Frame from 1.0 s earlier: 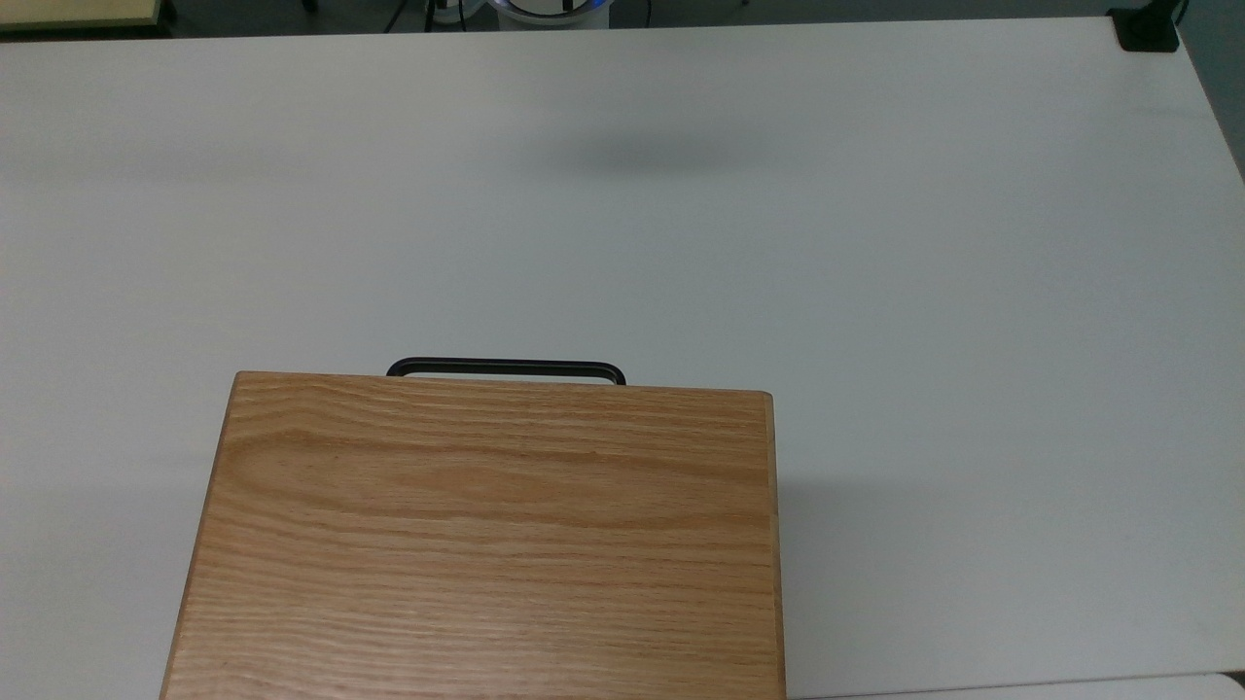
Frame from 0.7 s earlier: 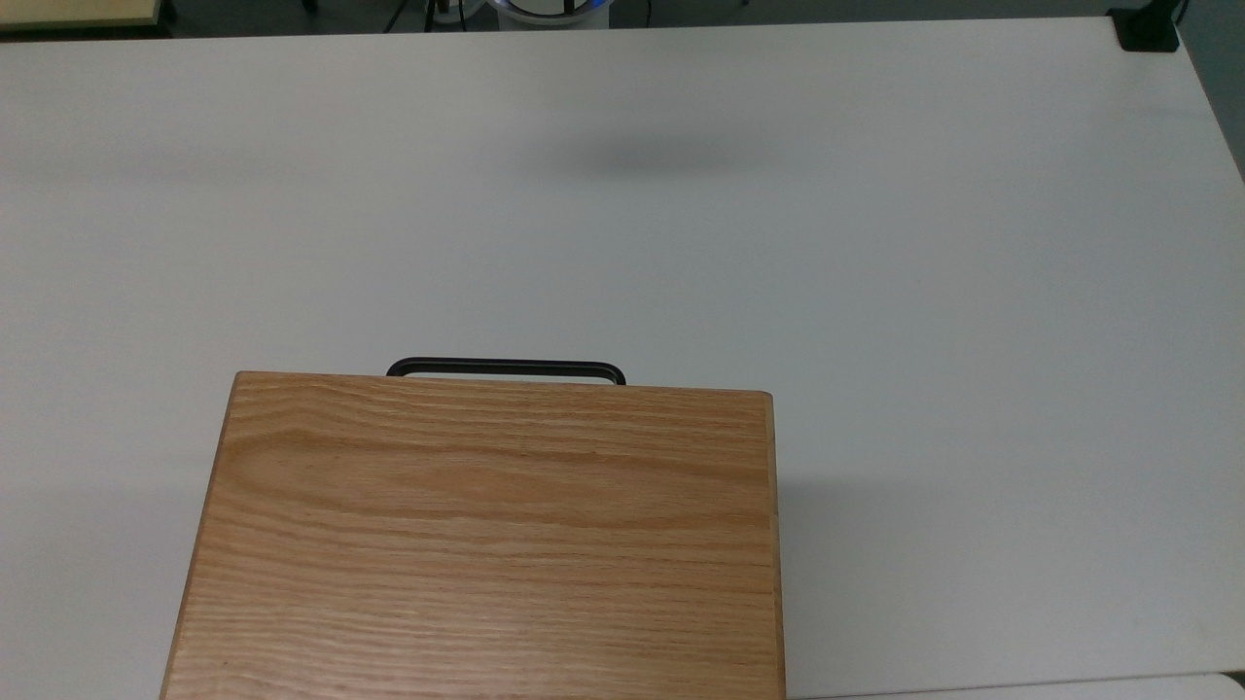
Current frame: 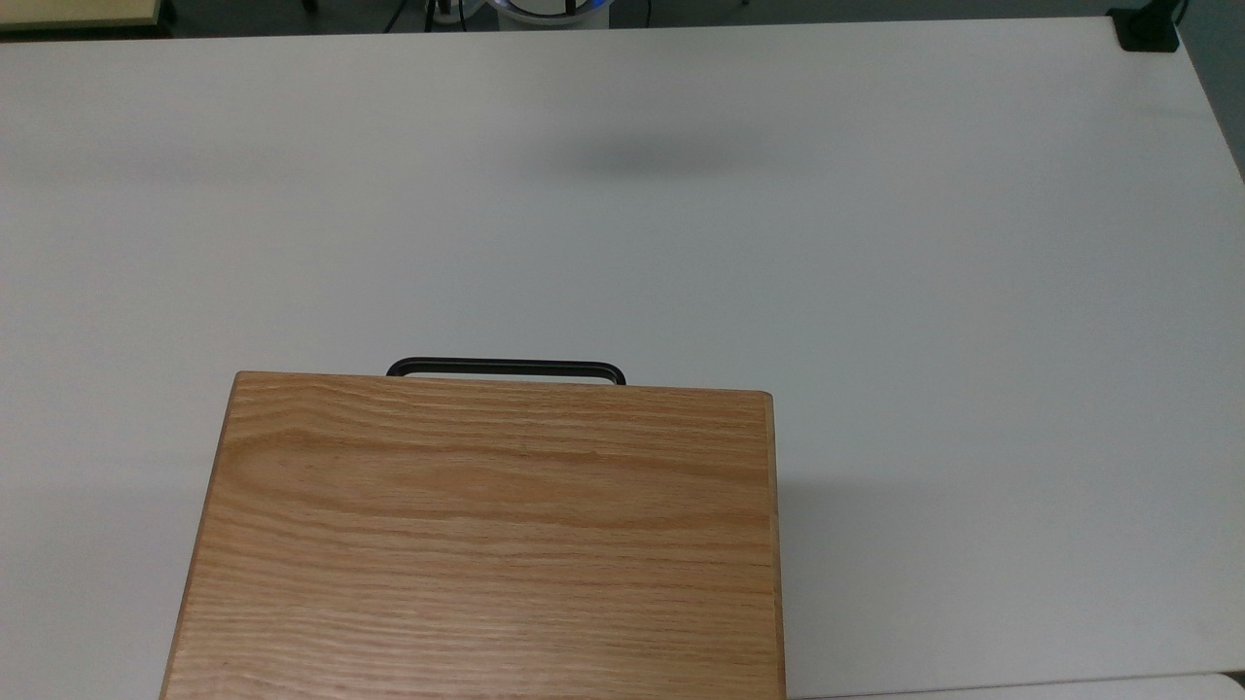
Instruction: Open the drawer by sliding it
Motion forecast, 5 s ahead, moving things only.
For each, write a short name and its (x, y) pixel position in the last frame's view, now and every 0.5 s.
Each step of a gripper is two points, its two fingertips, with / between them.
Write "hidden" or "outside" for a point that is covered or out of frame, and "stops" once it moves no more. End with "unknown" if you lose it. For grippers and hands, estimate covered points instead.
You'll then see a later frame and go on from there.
wooden drawer with black handle: (498, 548) (498, 548) (498, 548) (498, 548) (498, 548) (498, 550) (498, 552) (501, 516) (510, 427) (522, 331) (530, 274)
gripper: (456, 15)/(570, 14) (456, 38)/(569, 42) (451, 112)/(527, 155) (486, 216)/(504, 245) (484, 312)/(486, 321) (479, 374)/(479, 385) (481, 405)/(481, 418) (483, 393)/(483, 403) (498, 284)/(501, 295) (508, 192)/(512, 202) (513, 108)/(523, 127)

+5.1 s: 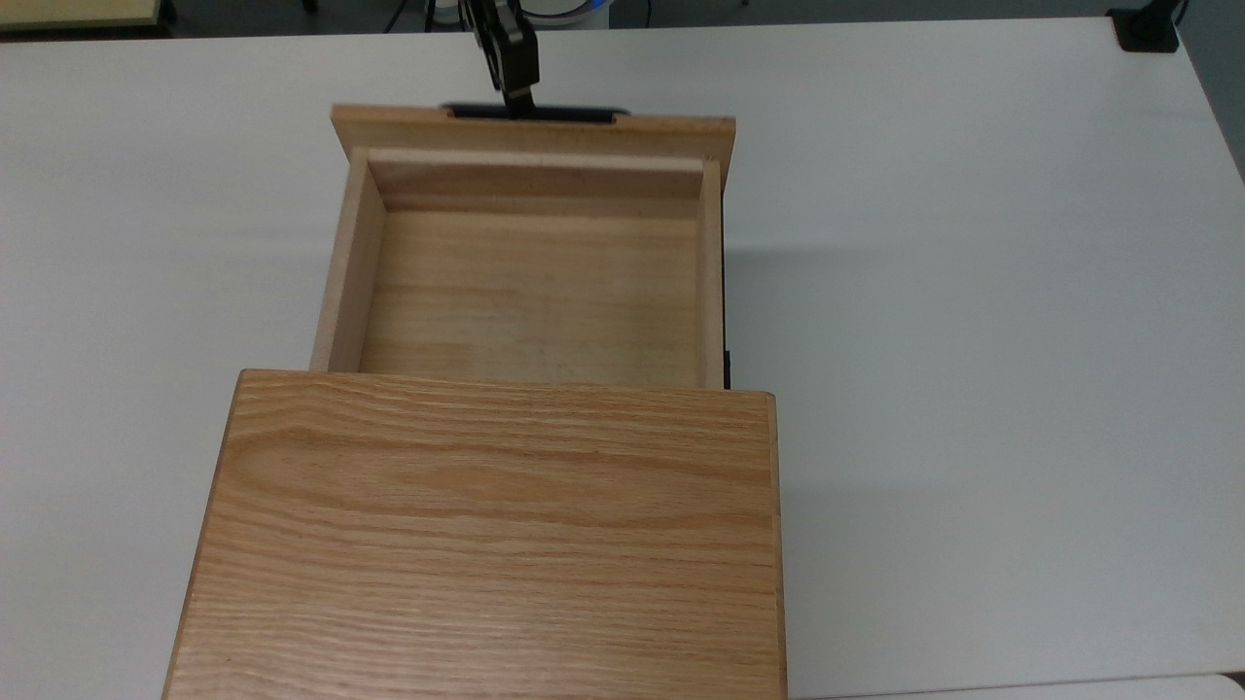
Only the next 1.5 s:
gripper: (513, 94)/(526, 117) (491, 17)/(533, 68) outside (445, 14)/(553, 35)

